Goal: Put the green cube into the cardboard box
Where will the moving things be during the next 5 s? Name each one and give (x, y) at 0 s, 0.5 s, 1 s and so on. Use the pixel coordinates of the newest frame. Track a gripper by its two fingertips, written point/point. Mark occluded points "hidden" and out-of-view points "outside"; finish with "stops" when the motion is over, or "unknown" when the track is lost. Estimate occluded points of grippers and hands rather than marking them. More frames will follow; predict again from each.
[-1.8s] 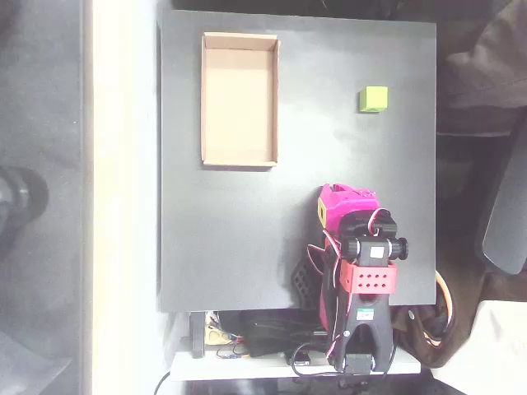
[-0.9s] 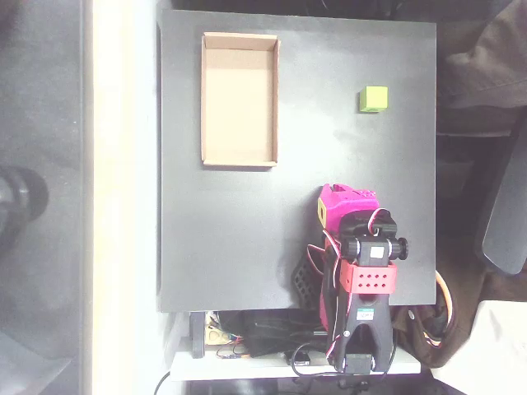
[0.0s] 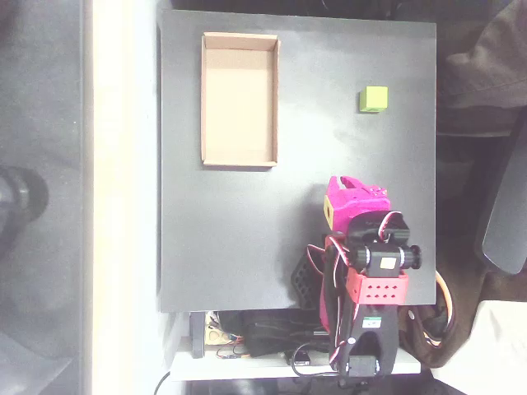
green cube: (374, 99) (374, 99) (374, 99) (374, 99) (374, 99) (374, 99) (374, 99) (374, 99) (374, 99) (367, 98) (364, 93)
gripper: (337, 179)/(337, 179) (363, 134)/(363, 134) (408, 88)/(409, 88) (423, 76)/(424, 76) (405, 79)/(435, 87) (392, 68)/(425, 77) (368, 78)/(410, 85) (359, 91)/(399, 97) (350, 101)/(389, 106) (350, 101)/(378, 105) (351, 99)/(367, 102)

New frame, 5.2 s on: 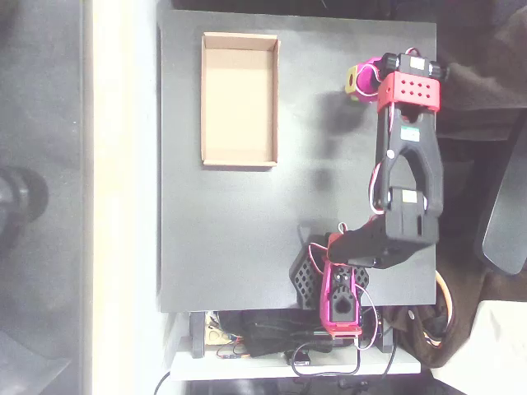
green cube: (365, 87) (406, 51) (347, 50) (279, 56) hidden hidden hidden hidden hidden (240, 105) (240, 105)
gripper: (354, 89)/(370, 91) (392, 42)/(412, 44) (345, 30)/(369, 26) (244, 63)/(265, 51) (229, 91)/(245, 81) (236, 112)/(250, 102) (235, 113)/(249, 104) (232, 115)/(257, 98) (229, 109)/(257, 90) (238, 63)/(275, 42) (323, 25)/(373, 14)

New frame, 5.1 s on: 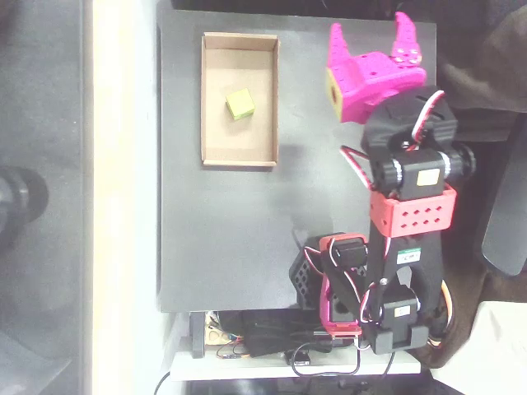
gripper: (339, 22)/(389, 14) (391, 39)/(411, 39) (371, 111)/(371, 111) (342, 155)/(342, 155) (336, 165)/(336, 165) (331, 188)/(331, 188) stops

